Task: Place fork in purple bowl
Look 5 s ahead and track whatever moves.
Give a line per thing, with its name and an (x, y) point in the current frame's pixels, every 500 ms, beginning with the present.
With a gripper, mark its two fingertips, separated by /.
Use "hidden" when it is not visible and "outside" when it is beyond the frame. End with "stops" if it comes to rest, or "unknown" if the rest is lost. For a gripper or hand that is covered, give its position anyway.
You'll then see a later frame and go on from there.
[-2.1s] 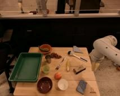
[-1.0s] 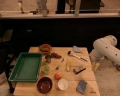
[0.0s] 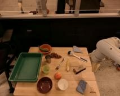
robot's right gripper: (92, 70)/(88, 56) (87, 71)/(79, 57) (81, 68)/(70, 57) (75, 64)/(64, 54) (69, 65)/(59, 56) (69, 65)/(59, 56) (68, 65)/(58, 56) (64, 62)/(54, 54) (63, 61)/(54, 53) (61, 63)/(53, 54) (61, 63)/(53, 55)

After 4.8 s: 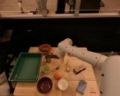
metal fork: (60, 64) (60, 64) (60, 64) (60, 64) (60, 64) (60, 64) (60, 64) (60, 64) (58, 63) stops
robot's right gripper: (61, 63)/(53, 55) (61, 64)/(53, 56) (61, 65)/(53, 57) (61, 65)/(52, 58) (61, 65)/(53, 58) (61, 65)/(53, 58) (62, 65)/(53, 58) (61, 65)/(55, 60) (58, 62)/(57, 61) stops

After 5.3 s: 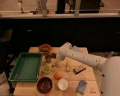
metal fork: (57, 61) (54, 61) (51, 61) (48, 63) (46, 66) (45, 70) (45, 74) (45, 79) (45, 82) (45, 84) (45, 85)
robot's right gripper: (58, 61)/(57, 61) (56, 59)/(55, 59) (53, 58)/(53, 58) (49, 60)/(48, 60) (46, 63)/(45, 63) (45, 65)/(44, 65) (45, 70)/(44, 70) (46, 73)/(45, 73) (45, 77)/(44, 77) (45, 80)/(44, 80) (45, 81)/(43, 81)

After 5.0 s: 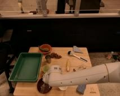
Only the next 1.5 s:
robot's right gripper: (45, 81)/(43, 81) (45, 81)/(43, 81) (45, 81)/(44, 81) (48, 82)/(40, 80)

